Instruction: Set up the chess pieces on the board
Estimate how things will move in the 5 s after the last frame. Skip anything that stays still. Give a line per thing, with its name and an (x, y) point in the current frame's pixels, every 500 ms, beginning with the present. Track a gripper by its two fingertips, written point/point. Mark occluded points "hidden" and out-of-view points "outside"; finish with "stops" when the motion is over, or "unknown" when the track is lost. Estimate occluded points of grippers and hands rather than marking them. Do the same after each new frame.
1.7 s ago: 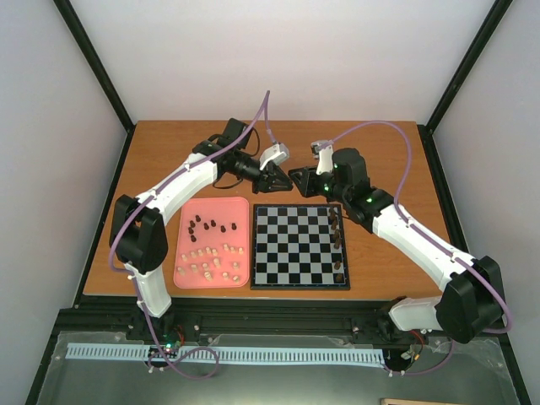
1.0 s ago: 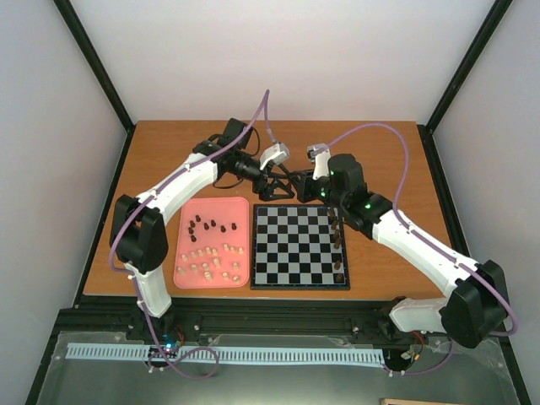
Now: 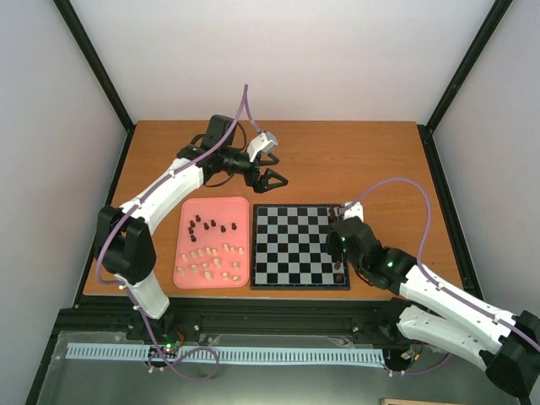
robot's right gripper: (332, 224)/(334, 224) (336, 238)/(339, 238) (345, 247)/(347, 248) (346, 247)/(348, 247) (344, 246)/(347, 246) (343, 245)/(346, 246) (340, 246)/(343, 246) (338, 245)/(340, 246) stops

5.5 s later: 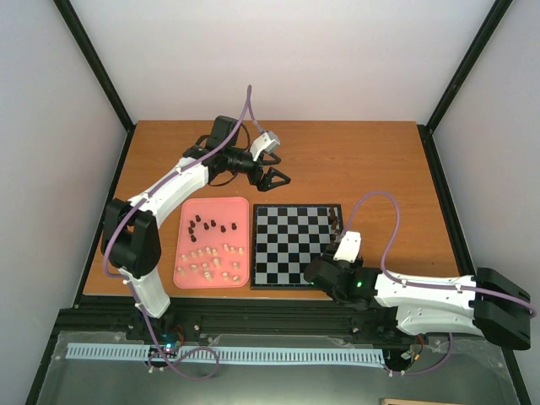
robot's right gripper: (331, 241)/(345, 243) (332, 243)/(357, 247) (329, 248)/(354, 251) (324, 247)/(347, 249) (322, 249)/(345, 251) (320, 249)/(342, 251) (320, 250)/(343, 252) (317, 251)/(339, 253) (323, 252)/(346, 253) (327, 247)/(352, 248) (328, 231)/(360, 232)

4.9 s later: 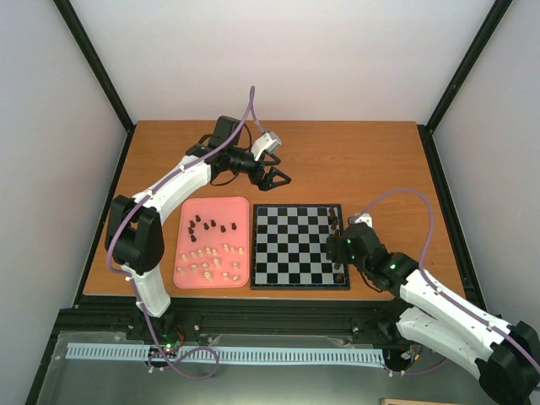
robot's left gripper: (279, 162)/(289, 180) (259, 138)/(276, 157) (178, 115)/(213, 123) (173, 119)/(209, 125) (173, 119)/(209, 125) (174, 118)/(210, 124) (174, 118)/(210, 124) (178, 119)/(213, 125) (182, 120)/(216, 127) (185, 122)/(219, 128) (187, 122)/(220, 129)
robot's right gripper: (328, 239)/(360, 240) (309, 208)/(342, 203) (246, 205)/(261, 197) (222, 221)/(233, 212) (227, 225)/(235, 220) (231, 228)/(236, 224) (238, 222)/(240, 221) (286, 204)/(289, 203) (304, 203)/(307, 203) (312, 204)/(315, 203) (318, 209)/(321, 208)

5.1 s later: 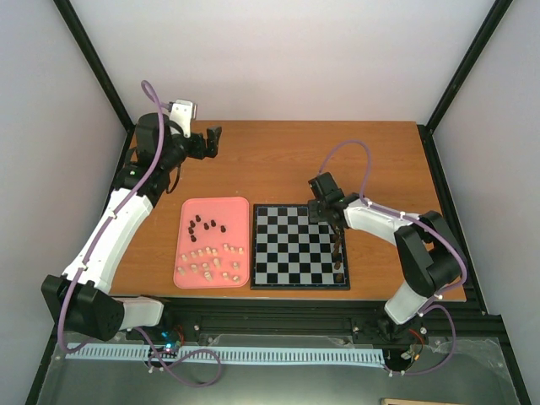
robot's right gripper: (319, 208)/(322, 208) (320, 207)/(323, 207) (320, 209)/(323, 209) (319, 209)/(323, 209) (318, 206)/(324, 205) (285, 198)/(297, 195) (230, 215)/(240, 208) (217, 229)/(224, 222) (218, 230)/(223, 225) (221, 228)/(222, 227) (261, 209)/(263, 208)

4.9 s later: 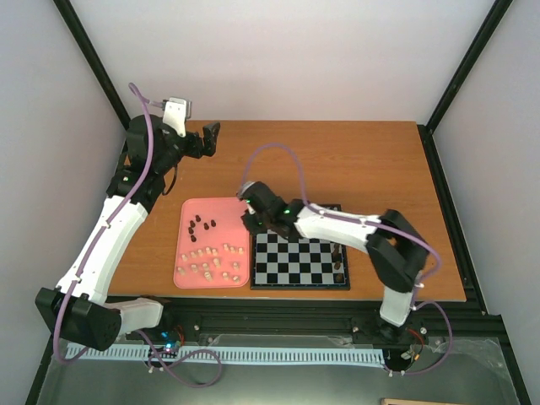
robot's right gripper: (248, 215)/(250, 214) (314, 213)/(317, 213) (320, 216)/(322, 215) (321, 218)/(323, 218) (321, 217)/(324, 217) (321, 218)/(326, 217) (319, 214)/(326, 214) (311, 210)/(317, 210) (305, 208)/(311, 207) (309, 209)/(316, 208) (312, 209)/(318, 208)

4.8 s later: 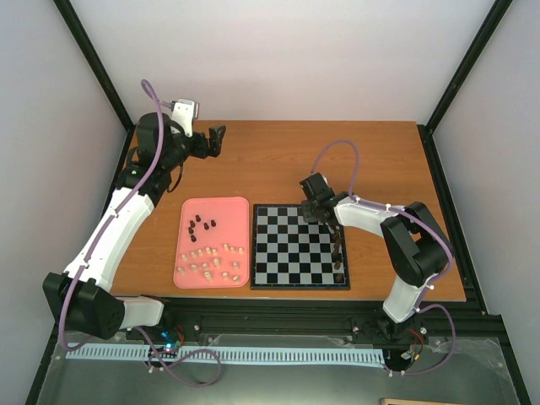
robot's left gripper: (193, 121)/(225, 128) (193, 121)/(224, 128) (180, 117)/(214, 122) stops
robot's right gripper: (312, 209)/(318, 208) (295, 210)/(304, 207) (233, 211)/(242, 205) (206, 217)/(214, 209) (209, 223)/(216, 217) (211, 221)/(212, 220) (239, 215)/(241, 213) (308, 221)/(311, 220) (321, 225)/(324, 225) stops

